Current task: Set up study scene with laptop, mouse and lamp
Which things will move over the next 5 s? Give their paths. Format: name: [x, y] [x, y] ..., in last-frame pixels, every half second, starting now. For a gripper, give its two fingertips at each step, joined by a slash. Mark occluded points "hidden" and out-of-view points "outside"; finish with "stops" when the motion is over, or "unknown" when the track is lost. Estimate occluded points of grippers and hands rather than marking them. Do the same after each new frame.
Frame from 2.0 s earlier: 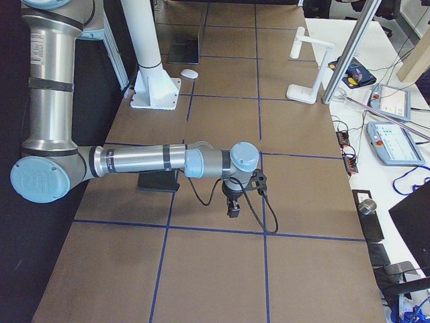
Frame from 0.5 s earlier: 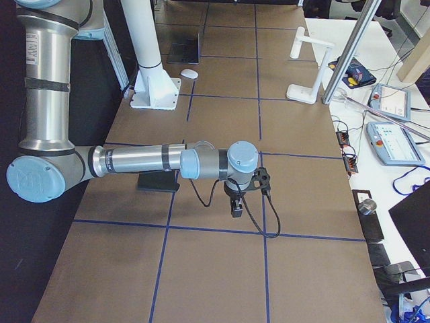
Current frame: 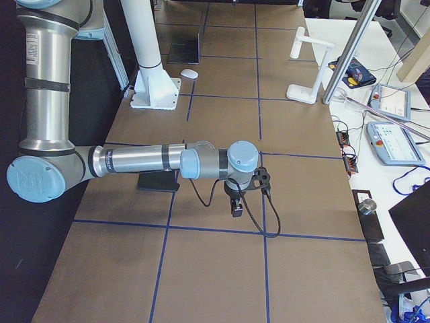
grey laptop: [187, 44] [187, 44] [187, 44] [187, 44] [187, 44] [187, 44] [189, 43] [191, 42] [193, 41] [207, 47] [222, 54]
robot's left gripper: [234, 5]/[231, 8] [222, 8]/[222, 11] [212, 7]/[216, 10] [206, 14]/[214, 18] [198, 17]/[209, 21] [197, 20]/[209, 24] [196, 22]/[206, 26] [200, 24]/[202, 25] [203, 19]/[203, 20] [219, 19]/[219, 20] [242, 27]/[242, 27]
robot's right gripper: [230, 189]/[234, 212] [230, 189]/[234, 211] [230, 189]/[234, 211] [231, 189]/[235, 211] [230, 188]/[234, 211] [230, 187]/[235, 209] [231, 184]/[236, 206] [232, 180]/[237, 202] stops

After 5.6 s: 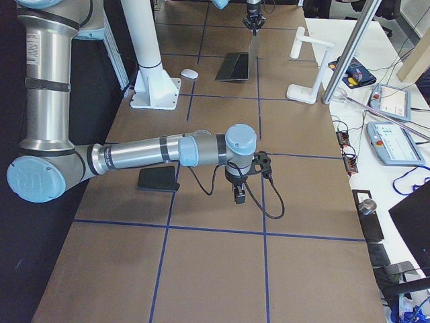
grey laptop: [239, 63] [241, 74] [242, 85] [244, 89] [246, 88] stops
robot's left gripper: [254, 36]/[255, 36] [256, 54]/[256, 54] [260, 64]/[261, 64] [263, 65]/[264, 65] [265, 64]/[266, 64] [267, 60]/[273, 60] [261, 54]/[270, 53] [256, 50]/[266, 49] [247, 46]/[258, 45] [234, 50]/[245, 50] [230, 48]/[241, 49]
robot's right gripper: [232, 178]/[237, 199] [232, 178]/[237, 200] [231, 180]/[236, 202] [231, 181]/[236, 203] [231, 181]/[236, 203] [231, 178]/[236, 200] [229, 156]/[232, 176] [212, 153]/[210, 171] [189, 165]/[185, 183] [178, 179]/[172, 196] [173, 181]/[167, 197]

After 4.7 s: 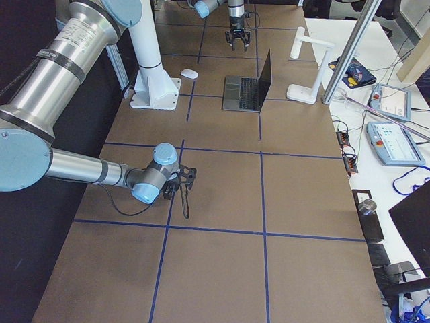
black mouse pad: [159, 179] [159, 179] [159, 179] [160, 172] [182, 155] [204, 137] [223, 125] [233, 128] [242, 132] stops
robot's left gripper: [231, 50]/[242, 50] [229, 48]/[240, 49] [229, 48]/[240, 48] [220, 44]/[232, 46] [205, 45]/[213, 50] [197, 48]/[202, 55] [197, 50]/[200, 57] [197, 50]/[200, 57] [193, 53]/[192, 61] [194, 58]/[189, 66] [195, 67]/[189, 74]
robot's right gripper: [176, 180]/[170, 197] [171, 181]/[165, 197] [168, 186]/[166, 193] [173, 178]/[173, 179] [195, 158]/[195, 158] [222, 135]/[222, 136] [238, 126]/[238, 126] [247, 130]/[247, 130] [250, 130]/[249, 134] [253, 120]/[249, 135] [253, 115]/[249, 131]

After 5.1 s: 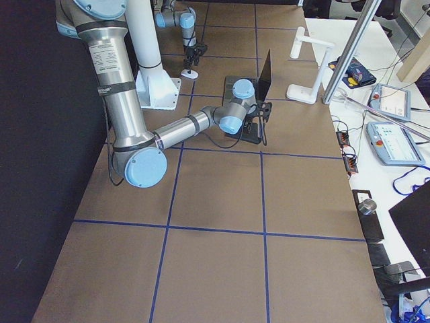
white computer mouse: [189, 73] [189, 73] [190, 73] [191, 70] [192, 68] [198, 71] [206, 76] [212, 80] hidden hidden hidden
robot's left gripper: [195, 67]/[189, 74] [194, 69]/[187, 76] [191, 69]/[185, 77] [190, 71]/[185, 77] [192, 68]/[188, 73] [198, 63]/[194, 68] [207, 71]/[204, 76] [216, 84]/[214, 90] [230, 104]/[230, 110] [241, 115]/[241, 122] [244, 120]/[244, 127]
robot's right gripper: [253, 115]/[249, 131] [253, 114]/[249, 130] [253, 114]/[249, 130] [253, 115]/[249, 131] [253, 115]/[249, 131] [256, 122]/[252, 138] [259, 135]/[256, 152] [258, 139]/[255, 157] [257, 140]/[254, 158] [257, 143]/[254, 160] [256, 144]/[254, 162]

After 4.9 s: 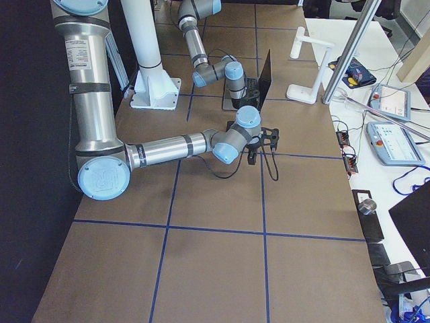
robot's left gripper: [243, 120]/[244, 127] [245, 121]/[246, 128] [245, 119]/[246, 130] [246, 119]/[247, 128] [243, 109]/[243, 117] [239, 89]/[239, 95] [240, 71]/[239, 76] [247, 56]/[245, 61] [255, 31]/[251, 38] [257, 3]/[253, 11] outside
robot's right gripper: [256, 144]/[254, 162] [255, 144]/[252, 162] [255, 143]/[252, 161] [256, 142]/[253, 160] [259, 145]/[256, 163] [262, 147]/[260, 165] [266, 151]/[263, 171] [265, 172]/[266, 193] [260, 192]/[263, 214] [255, 196]/[258, 218] [244, 193]/[246, 215]

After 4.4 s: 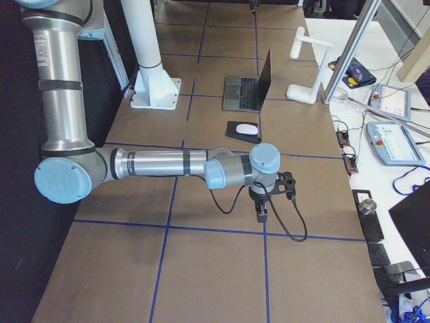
robot's left gripper: [257, 7]/[253, 15] outside/[250, 1] outside outside outside outside outside outside/[235, 0] stops
robot's right gripper: [257, 196]/[260, 218] [247, 193]/[250, 215] [228, 190]/[231, 212] [223, 189]/[224, 212] [226, 187]/[228, 209] [227, 183]/[230, 205] [235, 178]/[238, 199] [235, 178]/[237, 200] [228, 191]/[231, 213] [226, 195]/[229, 217] [224, 198]/[229, 219]

